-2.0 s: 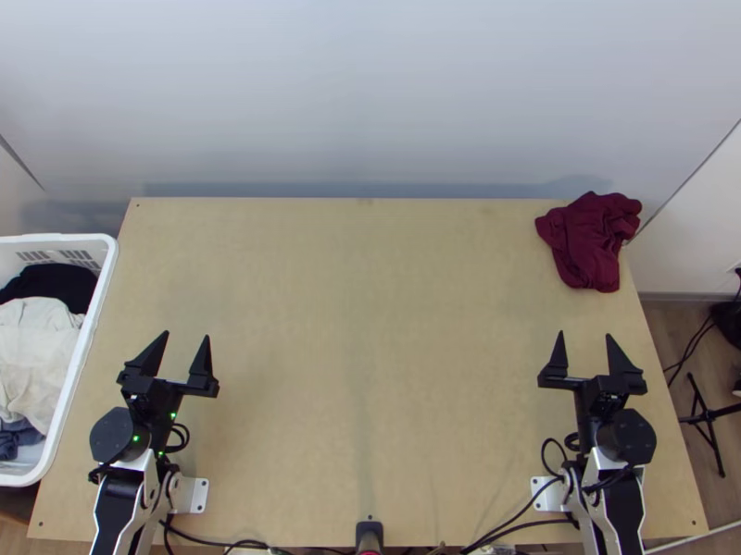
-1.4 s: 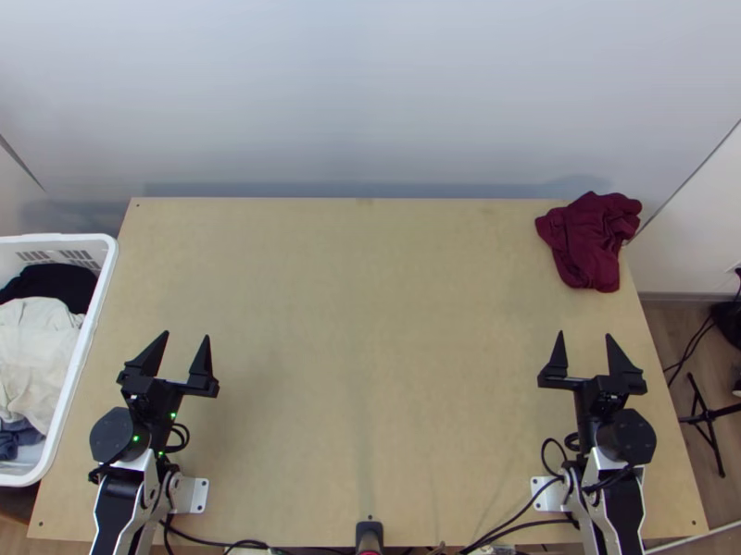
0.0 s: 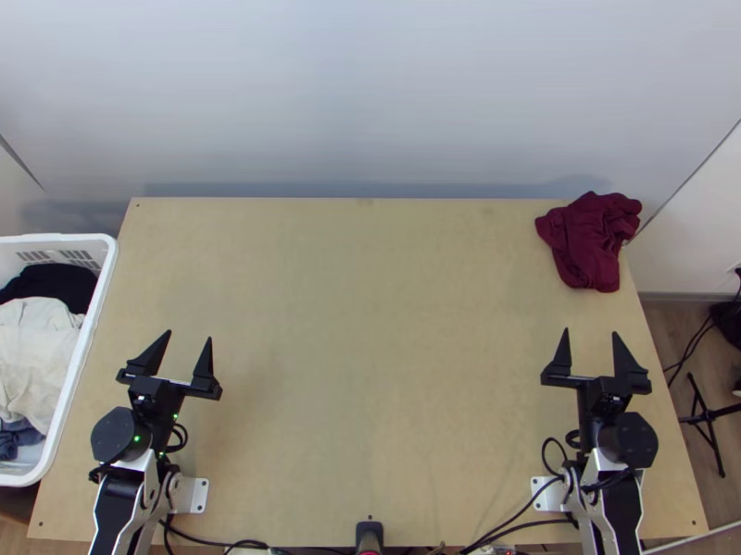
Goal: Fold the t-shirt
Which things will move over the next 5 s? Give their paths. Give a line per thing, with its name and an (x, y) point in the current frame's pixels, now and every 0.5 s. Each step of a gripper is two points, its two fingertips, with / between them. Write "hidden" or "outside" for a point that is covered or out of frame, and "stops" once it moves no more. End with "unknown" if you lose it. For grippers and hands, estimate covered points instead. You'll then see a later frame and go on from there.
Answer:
robot's left gripper: (181, 335)/(222, 344) (136, 322)/(183, 322) (104, 280)/(153, 273) (115, 247)/(162, 239) (120, 227)/(166, 219) (61, 247)/(108, 234) outside/(17, 284) outside outside outside/(11, 325) outside
robot's right gripper: (565, 327)/(617, 332) (581, 311)/(636, 317) (598, 261)/(661, 261) (577, 204)/(634, 208) (543, 196)/(595, 197) (508, 211)/(558, 206) (479, 229)/(526, 219) (474, 249)/(521, 238) (474, 265)/(519, 252) stops

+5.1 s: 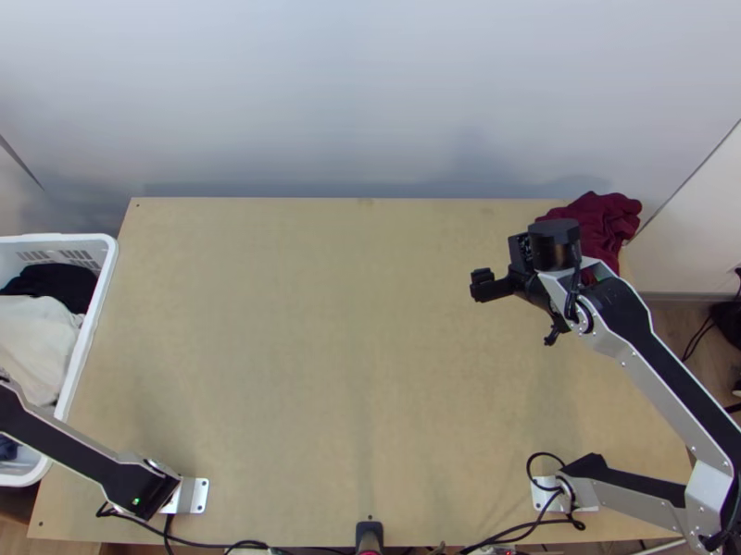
cream t-shirt: (32, 347) (34, 333) (25, 296) (32, 269) (81, 255) (165, 276) (258, 306) (351, 335) (404, 318) (403, 305) (399, 305)
robot's left gripper: outside outside outside outside outside (85, 164)/(85, 164) (205, 182)/(205, 182) (351, 274)/(351, 274) (416, 205)/(416, 205) (357, 197)/(365, 203) (276, 196)/(315, 212)
robot's right gripper: (473, 270)/(518, 258) (475, 275)/(520, 263) (479, 282)/(524, 270) (484, 291)/(529, 281) (489, 299)/(534, 289) (496, 309)/(541, 300) (507, 317)/(552, 310) (512, 324)/(557, 318) (513, 326)/(558, 321) (504, 328)/(548, 321) (479, 360)/(517, 347)

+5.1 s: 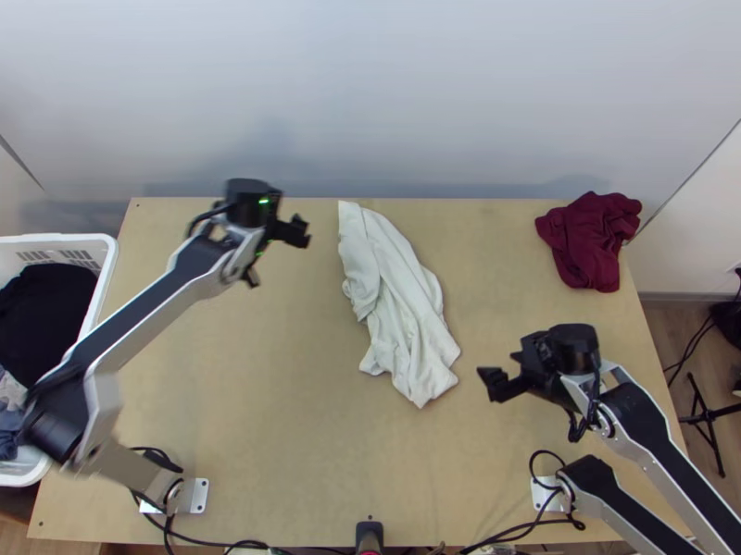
cream t-shirt: (398, 305) (398, 305) (398, 305) (396, 295) (393, 286) (396, 265) (403, 243) (406, 244) (412, 245) (419, 247) (398, 232)
robot's left gripper: (262, 200)/(302, 216) (207, 225)/(253, 239) (166, 240)/(215, 248) (151, 248)/(201, 252) (148, 252)/(198, 256) (153, 256)/(202, 261) (258, 280)/(295, 308) (350, 280)/(373, 314) (369, 279)/(388, 311) (392, 277)/(392, 278) (300, 176)/(300, 176)
robot's right gripper: (475, 369)/(512, 354) (455, 404)/(484, 375) (436, 399)/(459, 365) (437, 388)/(443, 378) (434, 335)/(434, 335) (460, 173)/(460, 173) (469, 121)/(469, 120) (475, 126)/(475, 126) (487, 129)/(487, 129) (492, 140)/(492, 140) (544, 126)/(545, 125)

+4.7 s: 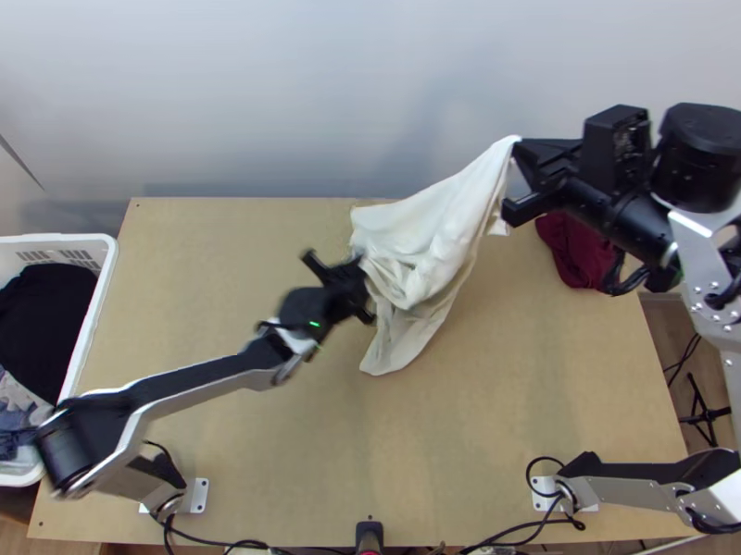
cream t-shirt: (423, 247) (382, 222) (345, 214) (344, 284) (350, 337) (354, 315) (353, 305) (348, 321) (347, 323) (342, 334) (342, 335)
robot's left gripper: (378, 255)/(378, 255) (235, 127)/(235, 127) outside (128, 131)/(128, 131) (316, 197)/(316, 197) (316, 159)/(316, 159) (279, 166)/(312, 183) (220, 208)/(260, 232) (237, 217)/(266, 249) (266, 276)/(284, 305) (286, 371)/(298, 408)
robot's right gripper: (507, 137)/(507, 137) (576, 116)/(576, 115) outside (601, 167)/(601, 167) (493, 210)/(494, 210) (498, 193)/(498, 193) (498, 187)/(498, 187) (483, 203)/(483, 203) (480, 220)/(480, 220) (472, 242)/(472, 241) (472, 250)/(472, 250)

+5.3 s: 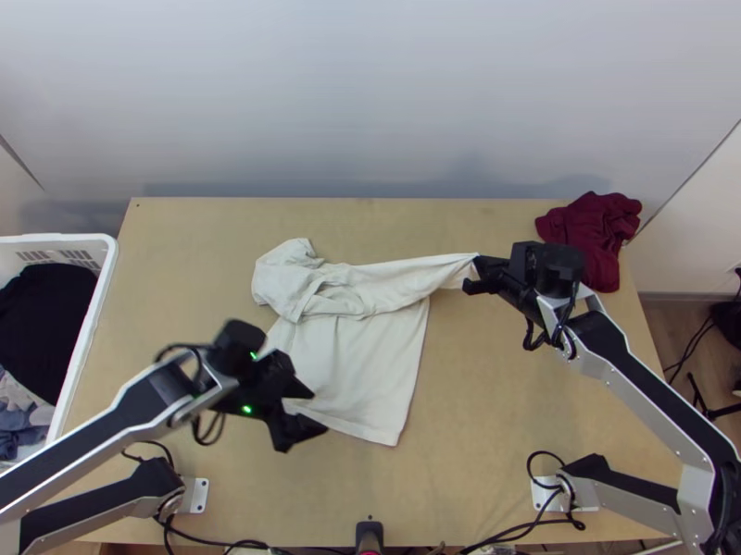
cream t-shirt: (342, 335) (342, 336) (342, 336) (342, 336) (343, 336) (342, 331) (343, 322) (351, 296) (365, 237) (349, 221) (340, 279)
robot's left gripper: (315, 398)/(329, 435) (345, 408)/(359, 449) (352, 419)/(361, 462) (369, 409)/(378, 451) (370, 424)/(374, 449) (374, 425)/(374, 425) (355, 378)/(355, 378) (296, 272)/(296, 272) (159, 132)/(159, 132) (44, 115)/(44, 115) outside
robot's right gripper: (475, 255)/(475, 255) (479, 260)/(480, 260) (488, 263)/(488, 263) (491, 264)/(491, 264) (491, 263)/(491, 263) (491, 261)/(491, 261) (498, 255)/(498, 255) (543, 217)/(543, 217) (647, 147)/(647, 147) (723, 102)/(723, 102) outside

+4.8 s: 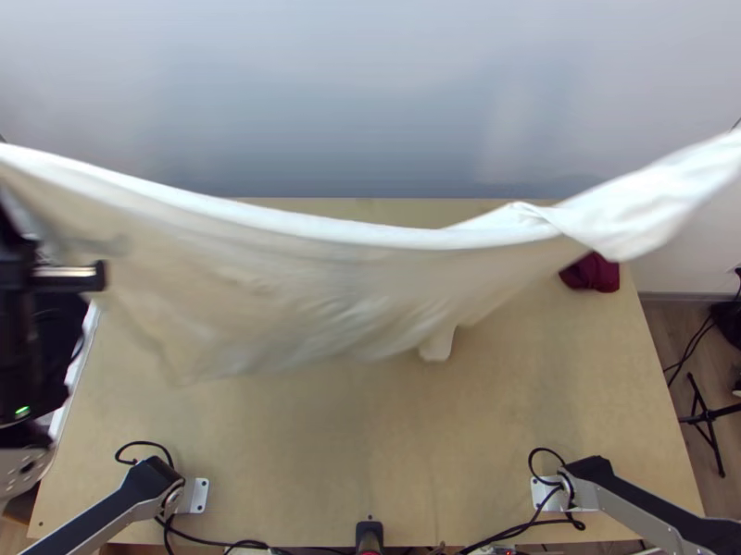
cream t-shirt: (324, 266) (365, 298) (364, 327) (364, 342) (359, 327) (364, 301) (362, 308) (363, 322) (366, 331) stops
robot's left gripper: outside outside outside (128, 240)/(128, 240) (186, 181)/(186, 181) (218, 156)/(218, 156) (211, 171)/(211, 171) (213, 208)/(213, 208) (213, 234)/(213, 234) (211, 258)/(211, 258) (201, 266)/(218, 273)
robot's right gripper: outside outside outside (610, 231)/(611, 231) (532, 199)/(532, 199) (515, 168)/(515, 168) (501, 190)/(501, 190) (499, 256)/(499, 256) (488, 305)/(488, 305) (493, 311)/(493, 311) (484, 319)/(493, 317)

